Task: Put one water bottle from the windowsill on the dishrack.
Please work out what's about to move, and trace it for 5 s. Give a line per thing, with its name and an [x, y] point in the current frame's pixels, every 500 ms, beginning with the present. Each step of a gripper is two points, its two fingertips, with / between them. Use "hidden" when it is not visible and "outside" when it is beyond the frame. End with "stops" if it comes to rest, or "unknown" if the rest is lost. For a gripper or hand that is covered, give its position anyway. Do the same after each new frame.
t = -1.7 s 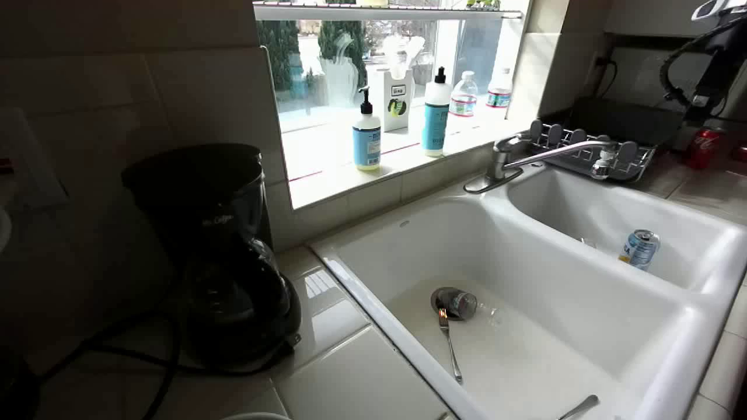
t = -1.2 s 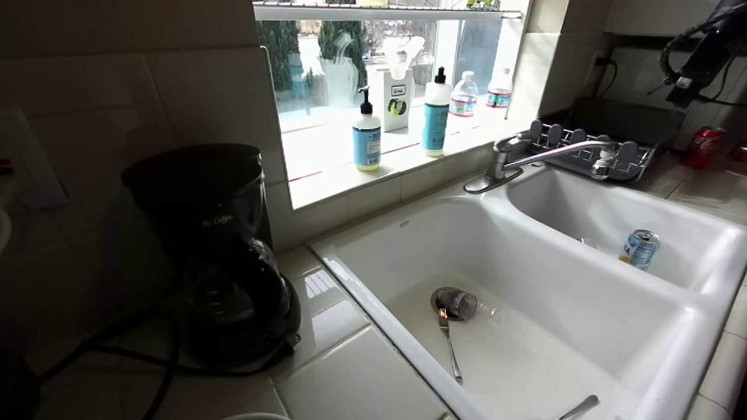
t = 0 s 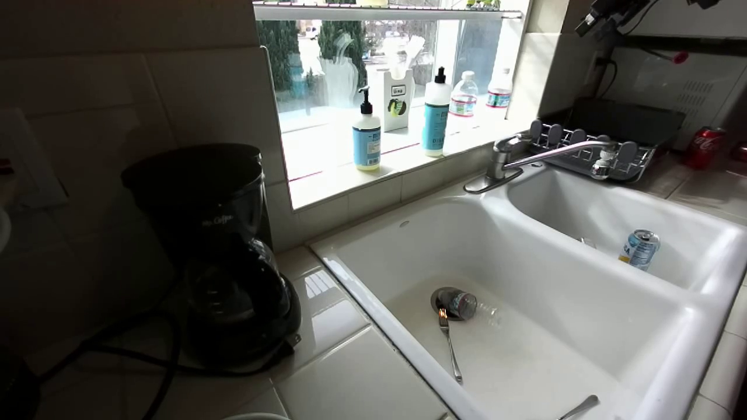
clear plastic water bottle: [498, 94] [498, 94] [498, 94] [498, 94] [498, 94] [498, 94] [498, 94] [498, 94] [498, 94] [501, 88] [515, 82]
black robot gripper: [578, 33]/[598, 36] [567, 35]/[586, 39] [552, 38]/[571, 42] [532, 43]/[551, 47] [522, 50]/[542, 52] [510, 59]/[528, 60] [500, 66]/[517, 66] [499, 69]/[512, 69] [499, 71]/[509, 71] [503, 64]/[512, 64] [519, 54]/[528, 54]

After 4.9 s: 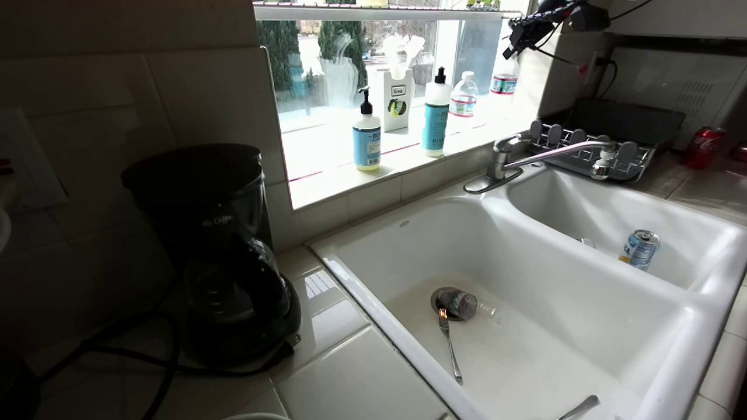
clear plastic water bottle: [504, 81] [546, 84] [588, 88] [648, 64] [644, 59] [610, 73] [580, 88] [571, 100] [566, 109] [564, 112] [557, 113]
black robot gripper: [507, 55]/[515, 55] [555, 50]/[565, 52] [604, 46]/[614, 48] [672, 18]/[682, 22] [661, 16]/[671, 18] [622, 32]/[633, 34] [588, 49]/[598, 51] [578, 62]/[588, 64] [572, 71]/[583, 74] [573, 75]/[583, 77] [566, 77]/[577, 79]

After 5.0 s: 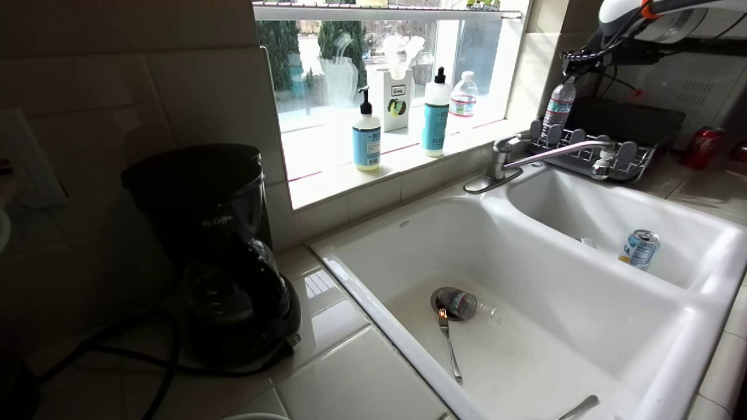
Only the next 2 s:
black robot gripper: [566, 77]/[577, 79] [565, 77]/[580, 80] [564, 76]/[583, 80] [563, 71]/[587, 76] [563, 48]/[591, 52]

